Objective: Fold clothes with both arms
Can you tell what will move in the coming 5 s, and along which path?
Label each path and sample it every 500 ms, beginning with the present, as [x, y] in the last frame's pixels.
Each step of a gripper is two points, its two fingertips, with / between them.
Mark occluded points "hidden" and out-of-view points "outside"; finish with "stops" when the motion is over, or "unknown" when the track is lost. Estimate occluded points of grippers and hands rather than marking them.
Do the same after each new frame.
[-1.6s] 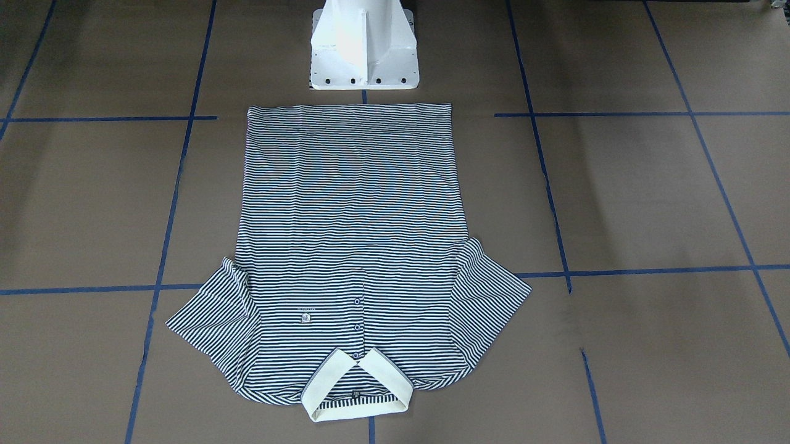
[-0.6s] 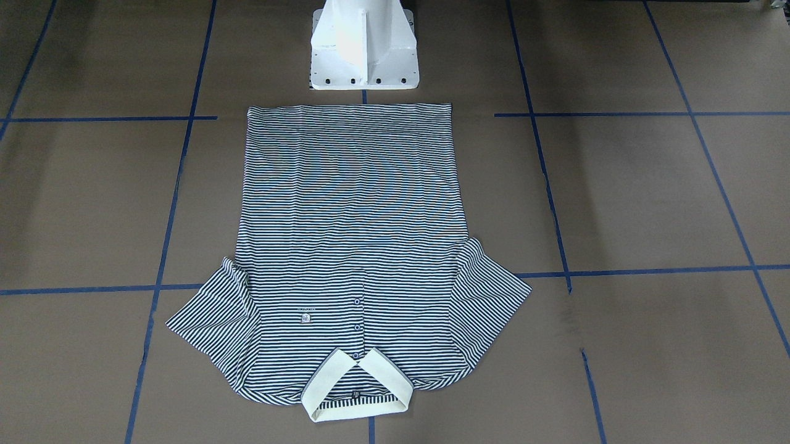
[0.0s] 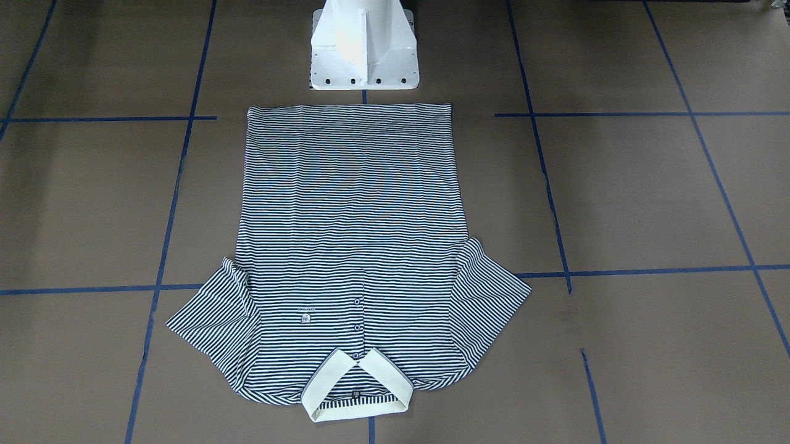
robot's left gripper: outside outside/[776, 218] outside/[745, 220] outside/[738, 219] stops
robot's right gripper: outside outside [129, 325]/[83, 330] [177, 332]/[142, 333] [188, 324]/[162, 325] [189, 320]/[164, 321] [182, 322]/[180, 322] [193, 324]/[192, 324] [268, 318]/[266, 317] [322, 319]/[321, 319] [333, 321]/[314, 316]

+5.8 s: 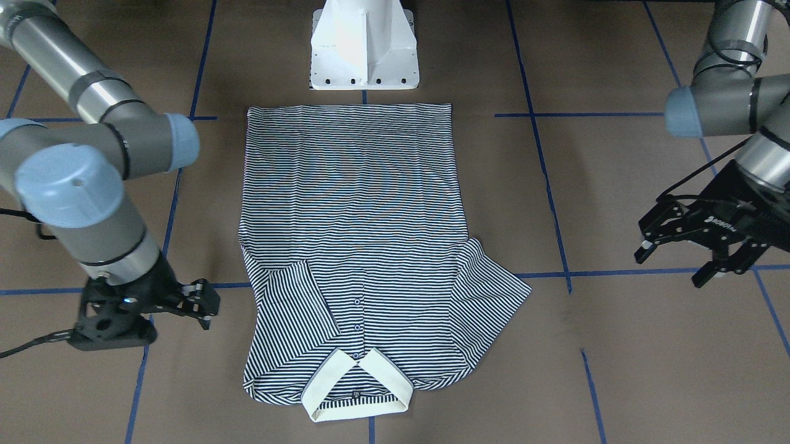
robot's left gripper: [696, 283]/[641, 260] [592, 299]/[542, 285] [544, 294]/[521, 292] [544, 295]/[523, 295] [542, 297]/[522, 297] [533, 297]/[519, 297] [524, 295]/[520, 295] [507, 293]/[507, 293] [464, 295]/[464, 295] [423, 304]/[422, 304] [405, 297]/[399, 297]
robot's right gripper: [211, 325]/[152, 330] [73, 298]/[10, 313] [34, 281]/outside stops

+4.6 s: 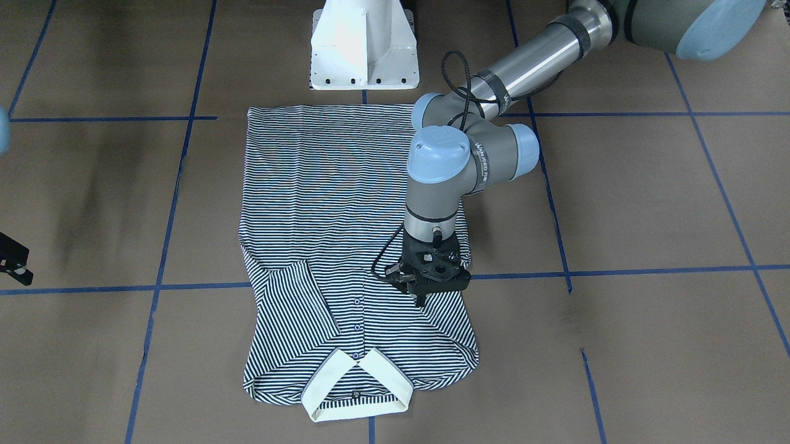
robot's left gripper: [419, 304]/[419, 304] [405, 295]/[393, 295] [429, 265]/[381, 259] [448, 215]/[403, 203] [435, 153]/[396, 140] [442, 121]/[415, 117] [447, 112]/[425, 110] [451, 112]/[430, 111] [453, 111]/[433, 110] [446, 109]/[436, 109] [440, 108]/[440, 108]
robot's right gripper: [29, 282]/outside [32, 282]/outside [86, 259]/[33, 270] [186, 184]/[142, 188] [245, 126]/[212, 124] [257, 110]/[229, 108] stops

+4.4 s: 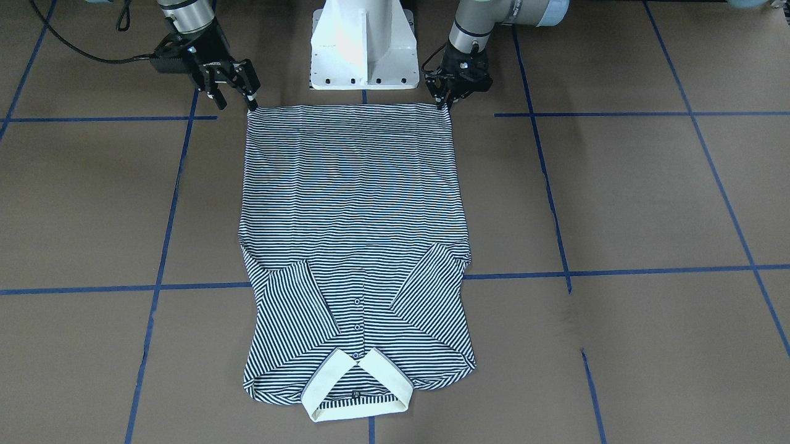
striped polo shirt: [357, 258] [357, 258] [357, 258] [357, 258] [357, 258] [357, 258] [357, 258] [357, 233] [357, 200] [357, 193] [358, 219]
robot's left gripper: [450, 109]/[434, 109] [441, 108]/[440, 108] [438, 106]/[437, 106] [437, 107]/[436, 107] [435, 106]/[435, 106] [435, 105]/[434, 105] [434, 105]/[434, 105] [434, 103]/[433, 103] [444, 49]/[443, 48] [449, 25]/[449, 25] [465, 107]/[464, 107]
robot's right gripper: [255, 110]/[226, 109] [254, 110]/[225, 109] [251, 109]/[229, 106] [256, 111]/[237, 108] [262, 117]/[244, 114] [263, 118]/[245, 115] [258, 116]/[253, 115] [255, 110]/[255, 110] [250, 61]/[250, 61] [245, 29]/[245, 29] [232, 92]/[231, 92]

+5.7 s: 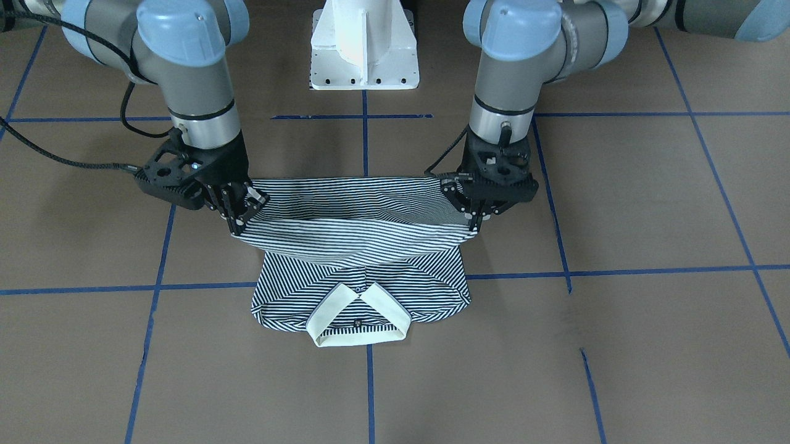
robot's left gripper: [474, 227]/[473, 227] [477, 292]/[476, 292] [482, 299]/[481, 299] [493, 295]/[477, 292] [514, 263]/[468, 249] [486, 216]/[446, 203] [473, 186]/[450, 181] [472, 186]/[450, 183] [470, 187]/[450, 184] [468, 188]/[451, 185] [462, 188]/[455, 187]
robot's right gripper: [240, 230]/[239, 230] [246, 294]/[245, 293] [237, 301]/[236, 300] [241, 307]/[223, 300] [228, 310]/[179, 299] [208, 297]/[157, 290] [205, 292]/[153, 285] stops

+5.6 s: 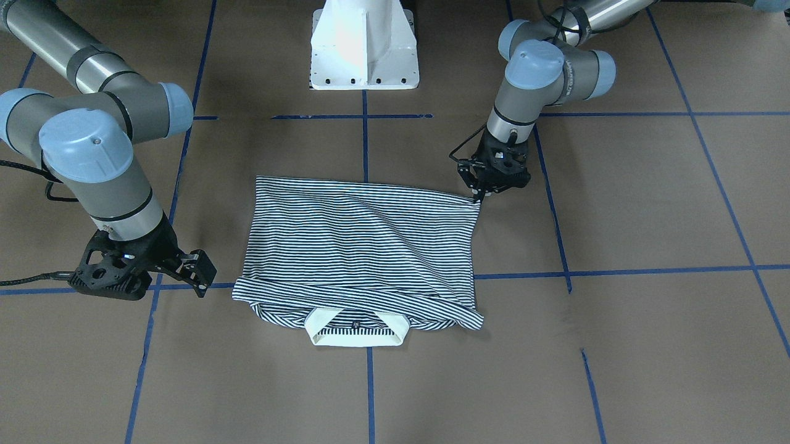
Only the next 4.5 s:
striped polo shirt: [359, 259] [408, 277] [426, 295] [440, 313] stops
robot's left gripper: [477, 203]/[477, 203] [543, 287]/[542, 287] [554, 380]/[553, 380] [583, 396]/[568, 392] [621, 392]/[570, 375] [629, 386]/[574, 368] [631, 382]/[577, 365] stops
robot's right gripper: [202, 293]/[151, 286] [202, 293]/[151, 286] [202, 293]/[151, 286] [224, 288]/[175, 279] [295, 287]/[254, 273] [346, 300]/[317, 285] [353, 302]/[326, 288] [348, 303]/[327, 291] [344, 302]/[332, 295] [338, 295]/[337, 294]

